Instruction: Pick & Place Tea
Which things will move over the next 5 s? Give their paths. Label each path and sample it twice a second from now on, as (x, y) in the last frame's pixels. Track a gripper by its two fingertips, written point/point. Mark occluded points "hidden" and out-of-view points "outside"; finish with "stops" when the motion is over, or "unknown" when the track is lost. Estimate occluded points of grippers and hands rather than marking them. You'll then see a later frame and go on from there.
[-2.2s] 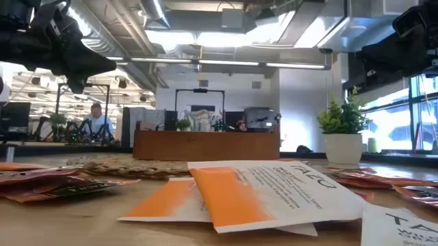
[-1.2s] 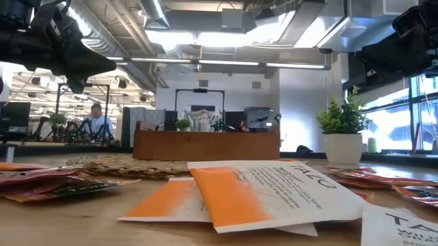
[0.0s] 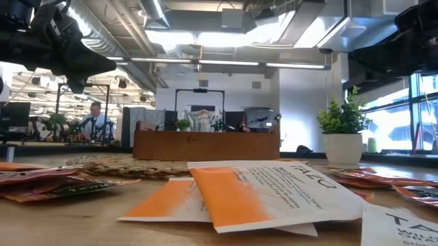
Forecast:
robot's left gripper: (116, 67)/(116, 66) (116, 67)/(116, 66) (118, 72)/(119, 71) (119, 66)/(119, 58) (116, 17)/(113, 8) outside outside outside outside outside outside
robot's right gripper: (351, 55)/(347, 58) (338, 60)/(338, 66) (337, 67)/(338, 76) (339, 71)/(342, 80) (340, 72)/(342, 81) (340, 73)/(343, 82) (339, 72)/(342, 81) stops

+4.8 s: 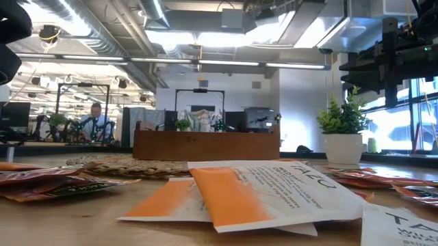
orange and white Tazo tea packet: (7, 167) (7, 167) (16, 165) (40, 164) (51, 163) (58, 162) (59, 161) (73, 164) (78, 164) stops
peach fruit foil tea packet: (21, 178) (21, 178) (30, 180) (46, 180) (54, 180) (60, 181) (52, 187) (49, 184) (46, 183) stops
orange and white Tazo tea packet: (270, 193) (270, 193) (270, 193) (270, 193) (270, 193) (270, 193) (270, 193) (270, 193) (270, 193) (270, 193) (257, 195)
orange and white Tazo tea packet: (216, 205) (216, 205) (216, 205) (216, 205) (216, 205) (216, 205) (216, 205) (216, 205) (216, 205) (216, 205) (201, 205)
robot's left gripper: outside outside outside outside outside (10, 160)/(44, 149) (4, 179)/(38, 168) (22, 175)/(54, 162) (32, 173)/(63, 159) (27, 173)/(59, 159) (28, 173)/(60, 158)
robot's right gripper: (338, 69)/(340, 79) (338, 69)/(340, 79) (338, 69)/(340, 79) (338, 69)/(340, 79) (338, 69)/(340, 79) (337, 67)/(339, 77) (341, 42)/(338, 54) (312, 43)/(310, 51) (244, 63)/(244, 70) (166, 103)/(165, 104) (102, 163)/(106, 146)

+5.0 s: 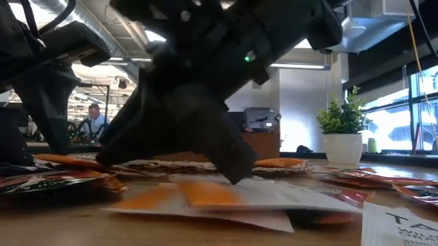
orange and white Tazo tea packet: (81, 163) (78, 162) (78, 159) (80, 152) (82, 146) (70, 154) (57, 162) (53, 167) (51, 166) (44, 165) (38, 165)
peach fruit foil tea packet: (42, 183) (49, 180) (48, 185) (45, 185) (42, 184) (42, 185) (42, 185) (45, 185) (47, 186) (45, 188) (52, 189)
orange and white Tazo tea packet: (257, 195) (272, 197) (260, 194) stops
orange and white Tazo tea packet: (201, 205) (222, 206) (206, 203) (204, 202) stops
robot's left gripper: (28, 173)/(60, 158) (27, 173)/(59, 158) (26, 173)/(59, 158) (26, 172)/(59, 158) outside/(34, 159) outside outside/(19, 120) (48, 153)/(75, 134) (27, 181)/(59, 164) (12, 185)/(46, 166) (7, 186)/(42, 166)
robot's right gripper: (102, 163)/(106, 146) (116, 180)/(115, 162) (115, 171)/(117, 154) (116, 163)/(116, 162) (114, 128)/(114, 128) (107, 119)/(107, 119) (100, 105)/(101, 105) (114, 115)/(115, 115) (100, 144)/(104, 138) (93, 142)/(97, 130) (90, 176)/(84, 157)

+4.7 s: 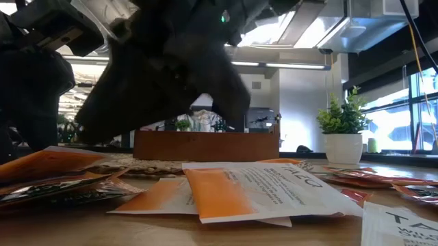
orange and white Tazo tea packet: (41, 165) (36, 164) (31, 163) (30, 160) (46, 131) (128, 76) hidden hidden hidden hidden hidden
peach fruit foil tea packet: (42, 189) (59, 189) (76, 190) (82, 190) (81, 194) (81, 198) stops
robot's left gripper: (8, 185)/(43, 166) outside/(32, 168) outside/(22, 168) outside/(24, 167) (7, 148)/(37, 126) (101, 32)/(114, 4) (162, 7)/outside outside outside outside outside
robot's right gripper: (85, 144)/(82, 126) (92, 172)/(89, 157) (72, 155)/(70, 141) (70, 150)/(70, 147) (80, 124)/(80, 123) (160, 83)/(160, 83) (239, 5)/(239, 4) outside outside outside outside

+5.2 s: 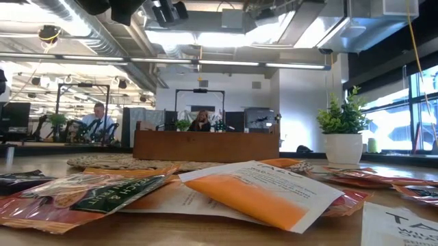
orange and white Tazo tea packet: hidden hidden hidden hidden (186, 5) (182, 89) (173, 112) (174, 127) (174, 130) (174, 131) (175, 135)
robot's left gripper: outside outside outside outside outside (179, 83)/(179, 83) (170, 100)/(170, 100) (171, 122)/(171, 122) stops
robot's right gripper: outside outside outside outside outside outside outside/(259, 4) outside/(259, 4) outside/(260, 5) stops

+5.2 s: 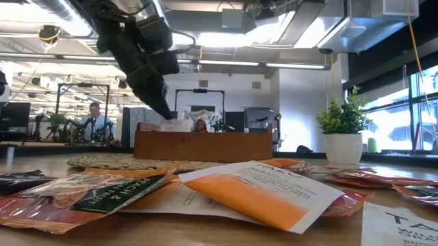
robot's left gripper: (172, 119)/(171, 118) (174, 72)/(173, 66) (185, 40)/(182, 26) (241, 45)/(241, 26) (322, 68)/(331, 49) (360, 106)/(374, 91) outside outside outside (432, 186)/outside (425, 185)/outside
robot's right gripper: (273, 0)/(263, 6) outside outside outside outside/(406, 21) outside outside outside outside outside outside

